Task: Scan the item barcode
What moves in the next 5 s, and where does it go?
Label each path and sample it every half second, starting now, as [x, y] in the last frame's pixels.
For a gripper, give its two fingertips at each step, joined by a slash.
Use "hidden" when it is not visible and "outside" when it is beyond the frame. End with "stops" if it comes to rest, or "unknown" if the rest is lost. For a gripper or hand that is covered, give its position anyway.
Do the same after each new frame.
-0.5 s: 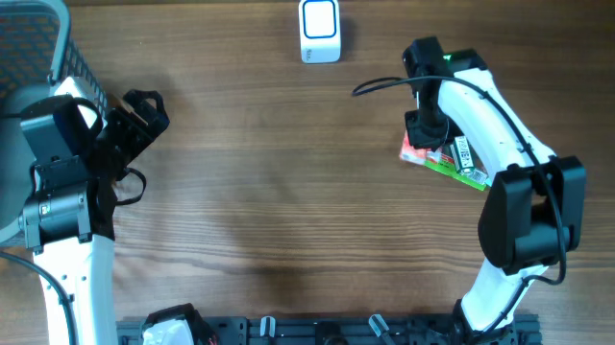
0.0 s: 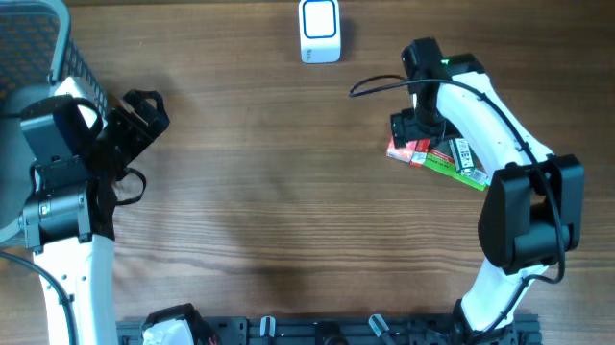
robot's right gripper: [405, 142]/[452, 134] [388, 67]/[434, 63] [401, 33]/[454, 31] [490, 3]/[571, 6] [546, 176]/outside [547, 185]/outside [472, 168]/[533, 161] [441, 176]/[491, 174] stops

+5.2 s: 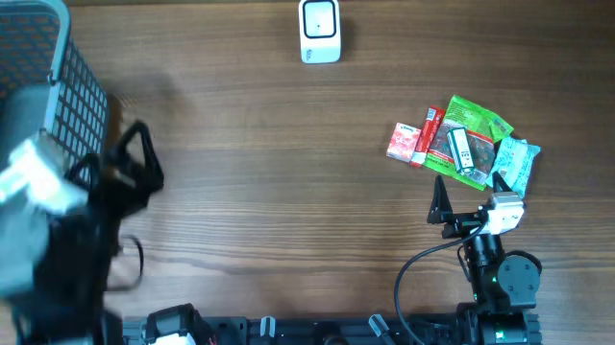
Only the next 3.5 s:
robot's left gripper: [96, 149]/[141, 122] [101, 254]/[156, 247] [97, 175]/[157, 189] [135, 171]/[180, 168] [149, 187]/[196, 178] [152, 184]/[204, 181] stops

